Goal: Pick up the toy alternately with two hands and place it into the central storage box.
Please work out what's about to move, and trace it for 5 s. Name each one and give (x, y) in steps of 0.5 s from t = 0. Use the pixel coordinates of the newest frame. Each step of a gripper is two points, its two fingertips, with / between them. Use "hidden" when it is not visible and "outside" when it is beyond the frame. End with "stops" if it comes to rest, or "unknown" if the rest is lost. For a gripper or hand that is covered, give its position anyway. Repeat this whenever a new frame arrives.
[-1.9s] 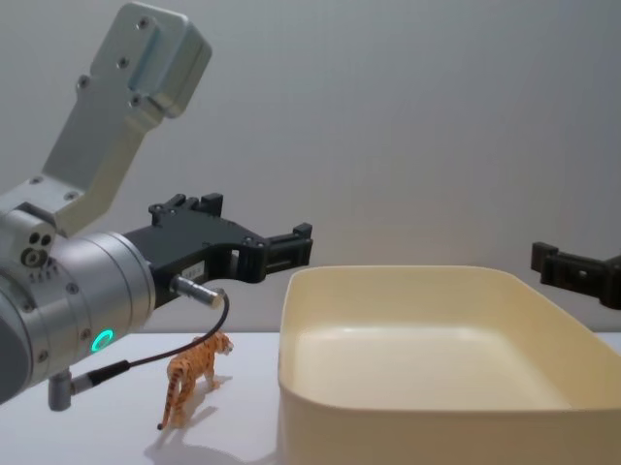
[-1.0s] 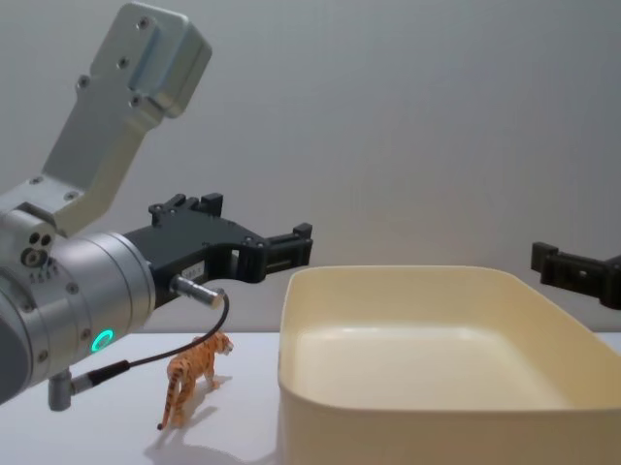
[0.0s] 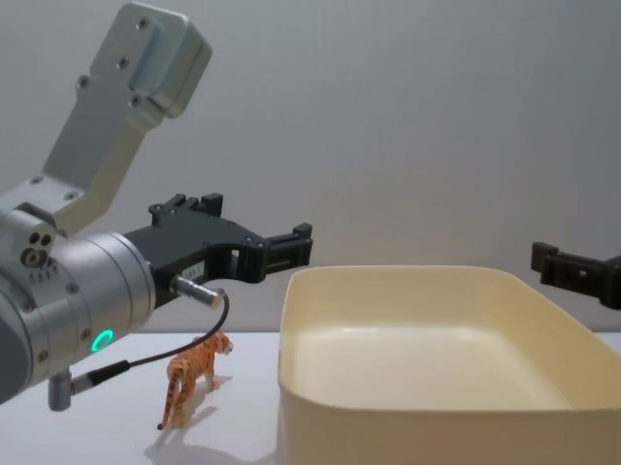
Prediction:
right gripper: (538, 257)/(619, 254) (565, 264)/(619, 261) (593, 271)/(619, 268) (619, 278)/(619, 275) outside outside outside outside outside outside outside

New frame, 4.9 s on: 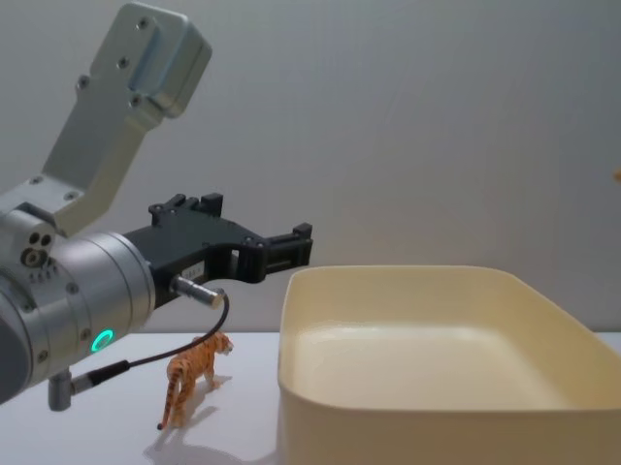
yellow toy sheep: (619, 177) (555, 214) (460, 361) (440, 396) stops
right gripper: outside (523, 234)/(545, 232) (460, 260)/(519, 252) (489, 248)/(567, 240) outside outside outside outside outside outside outside

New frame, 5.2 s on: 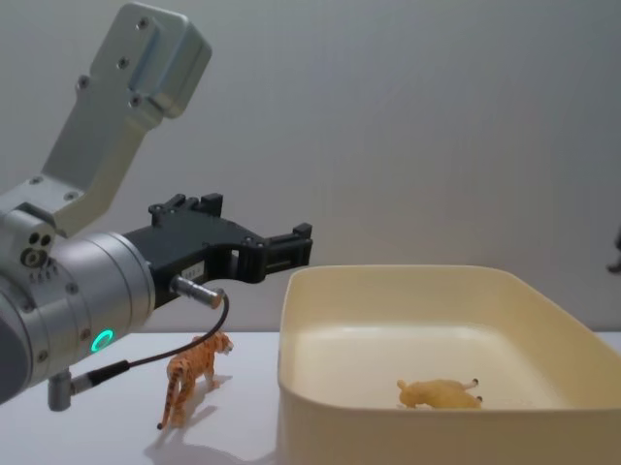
yellow toy sheep: (440, 396) (440, 396) (440, 396) (425, 398) stops
black toy panther: (619, 252) (563, 206) (479, 367) (503, 384) stops
left gripper: (214, 206)/(305, 237) (214, 206)/(305, 237) (214, 206)/(305, 237) (214, 206)/(305, 237) (214, 206)/(305, 237) (212, 200)/(305, 230) (196, 230)/(286, 258) (177, 270)/(263, 295) (157, 316)/(241, 338) (151, 346)/(229, 360) (173, 359)/(213, 366)
right gripper: outside (540, 213)/(563, 209) (464, 241)/(526, 236) (437, 248)/(507, 242) (493, 241)/(571, 236) (521, 237)/(602, 233) (528, 236)/(609, 232) (531, 236)/(613, 232) stops

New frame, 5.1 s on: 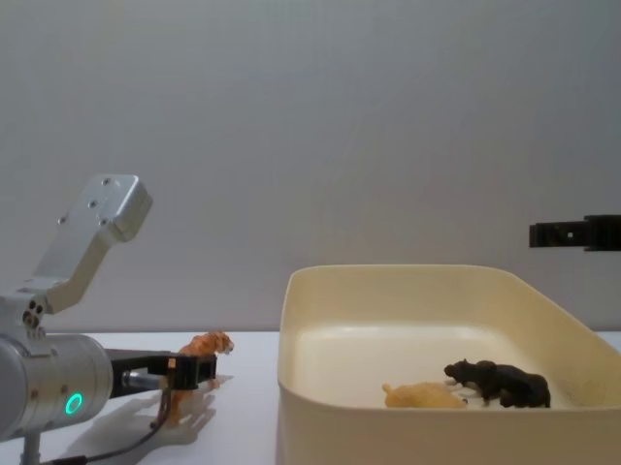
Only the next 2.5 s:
orange toy tiger: (193, 373) (189, 360) (203, 300) (247, 207) (313, 176) (349, 193)
left gripper: (179, 361)/(210, 366) (185, 352)/(205, 357) (199, 294)/(219, 297) (243, 202)/(263, 204) (312, 170)/(330, 171) (350, 186)/(367, 188)

